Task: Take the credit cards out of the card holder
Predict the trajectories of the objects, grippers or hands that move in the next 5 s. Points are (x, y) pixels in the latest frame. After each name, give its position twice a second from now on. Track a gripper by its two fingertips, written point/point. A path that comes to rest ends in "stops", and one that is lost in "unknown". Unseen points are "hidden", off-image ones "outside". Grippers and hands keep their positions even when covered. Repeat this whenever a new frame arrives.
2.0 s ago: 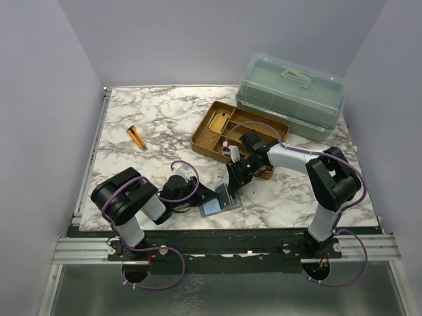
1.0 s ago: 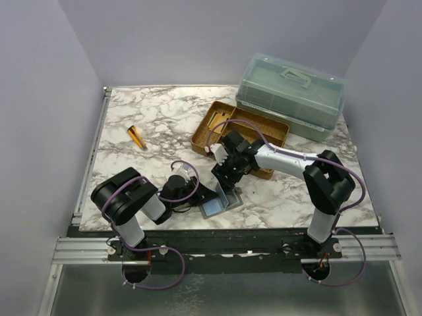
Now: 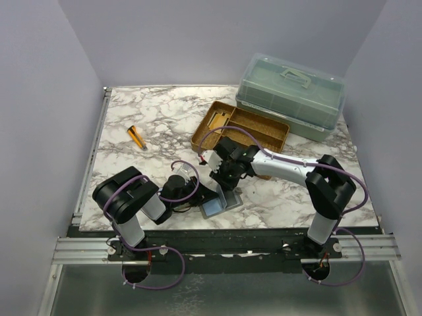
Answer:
grey card holder with blue sleeves: (221, 204) (221, 204) (221, 204) (220, 201) (220, 198) (220, 195) (220, 194) (220, 193) (221, 191) stops
black credit card: (228, 199) (228, 199) (227, 198) (226, 194) (226, 190) (226, 188) (226, 187) (226, 186) (227, 185) stops
robot's left gripper: (217, 194)/(218, 194) (217, 194)/(218, 194) (217, 194)/(218, 194) (215, 196)/(217, 194) (218, 190)/(220, 187) (219, 187)/(221, 185) (219, 187)/(221, 184) (217, 187)/(222, 184) (220, 185)/(222, 184) (221, 183)/(222, 182) (222, 182)/(222, 182)
robot's right gripper: (224, 190)/(225, 187) (221, 194)/(225, 188) (218, 199)/(222, 195) (225, 194)/(225, 194) (226, 189)/(226, 189) (227, 187)/(227, 187) (227, 186)/(227, 186) (227, 186)/(227, 186) (227, 185)/(227, 185) stops

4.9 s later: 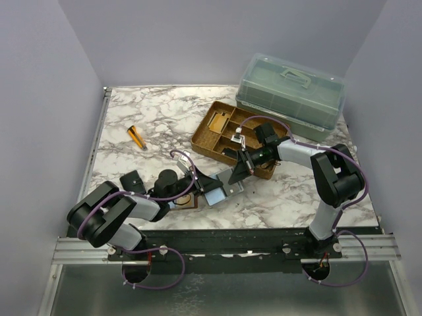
grey card holder with blue sleeves: (223, 188) (221, 189) (219, 189) (218, 189) (220, 188) (220, 187) (220, 187) (219, 188) (219, 189) (220, 192) (220, 197)
black credit card: (229, 182) (228, 184) (226, 184) (223, 185) (223, 184) (223, 184) (221, 185) (216, 187) (213, 188) (204, 186) (199, 186)
robot's left gripper: (222, 182)/(222, 182) (219, 183)/(219, 183) (217, 183)/(217, 183) (216, 183)/(216, 183) (215, 184)/(217, 182) (218, 182)/(220, 181) (220, 181)/(220, 181) (215, 184)/(215, 184) (208, 186)/(208, 186) (200, 186)/(200, 186) (196, 186)/(196, 186)
robot's right gripper: (228, 183)/(228, 183) (227, 183)/(227, 183) (227, 184)/(227, 184) (227, 183)/(227, 183) (227, 183)/(227, 183) (227, 182)/(227, 182) (228, 182)/(228, 182) (227, 183)/(227, 183) (228, 184)/(228, 184) (229, 188)/(229, 188) (227, 192)/(227, 192)

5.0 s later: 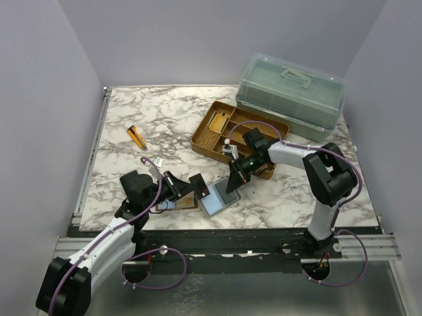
black credit card: (199, 186) (196, 182) (196, 182) (195, 179) (200, 167) (207, 149) (224, 145) (231, 150) (233, 154) stops
robot's left gripper: (196, 186)/(196, 186) (193, 182)/(193, 182) (192, 183)/(192, 183) (192, 179)/(192, 179) (192, 177)/(192, 177) (201, 152)/(201, 152) (225, 144)/(225, 144) (228, 141)/(228, 141) (232, 148)/(232, 146) (231, 152)/(234, 144) (203, 177)/(213, 166)
robot's right gripper: (227, 192)/(227, 192) (222, 197)/(223, 196) (220, 201)/(221, 198) (221, 201)/(221, 198) (221, 199)/(220, 196) (229, 182)/(228, 179) (258, 157)/(260, 153) (261, 156)/(262, 153) (262, 156)/(262, 152) (262, 157)/(263, 153) (254, 175)/(253, 165)

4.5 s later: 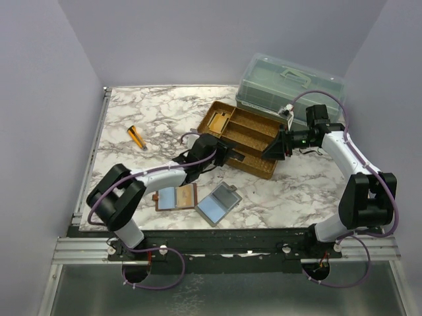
robot's left gripper: (231, 152)/(234, 144) (203, 177)/(213, 167) (202, 177)/(210, 171) (205, 184)/(213, 178) (207, 192)/(220, 189) (208, 201)/(222, 198) (211, 194)/(227, 197) (208, 185)/(222, 190) (214, 187)/(224, 190) (219, 187)/(220, 188) (218, 186)/(218, 186)
robot's right gripper: (262, 157)/(263, 153) (254, 175)/(253, 166) (260, 187)/(258, 176) (263, 188)/(261, 175) (262, 190)/(259, 174) (257, 198)/(251, 181) (255, 200)/(249, 183) (254, 200)/(249, 184) (253, 201)/(248, 186) (251, 204)/(245, 189) (244, 202)/(240, 190)

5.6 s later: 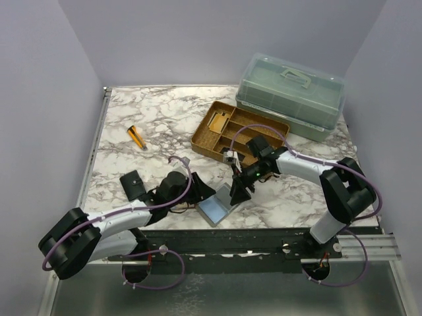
robot's left gripper: (210, 193)/(215, 191) (214, 192)/(217, 190) (216, 196)/(218, 194) (217, 197)/(219, 196) (217, 197)/(219, 196) (217, 198)/(219, 196) (216, 199)/(222, 194) (213, 201)/(221, 194) (211, 202)/(218, 195) (211, 200)/(213, 198) (204, 203)/(205, 202)
robot's right gripper: (231, 204)/(230, 196) (227, 200)/(231, 194) (228, 196)/(233, 190) (227, 197)/(231, 191) (227, 198)/(231, 192) (226, 200)/(230, 196) (225, 200)/(228, 197) (221, 200)/(222, 198) (216, 207)/(215, 204) stops

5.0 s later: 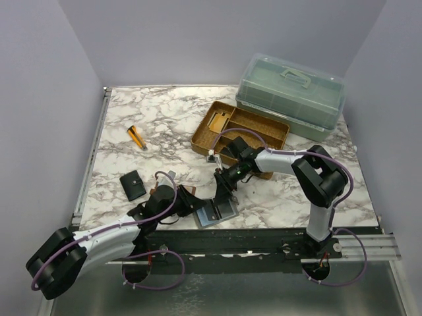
grey card holder with blue sleeves: (216, 211) (216, 211) (216, 211) (216, 208) (214, 201) (214, 196) (213, 194) (206, 190) (204, 195) (204, 200) (207, 200)
black credit card: (224, 208) (224, 208) (224, 208) (224, 205) (222, 199) (221, 195) (220, 194) (219, 188) (233, 168) (246, 151) (251, 149)
robot's left gripper: (204, 203)/(205, 202) (202, 207)/(205, 205) (205, 205)/(207, 203) (209, 202)/(209, 202) (208, 196)/(208, 196) (210, 191)/(210, 191) (213, 188)/(213, 188) (206, 185)/(206, 185) (204, 190)/(204, 190) (207, 194)/(207, 194) (211, 195)/(211, 195)
robot's right gripper: (214, 205)/(215, 201) (215, 205)/(217, 201) (215, 205)/(217, 201) (215, 203)/(216, 199) (219, 195)/(219, 190) (219, 194)/(217, 191) (218, 190)/(218, 190) (221, 186)/(221, 186) (232, 174)/(232, 174) (249, 144)/(249, 144) (251, 149)/(251, 148)

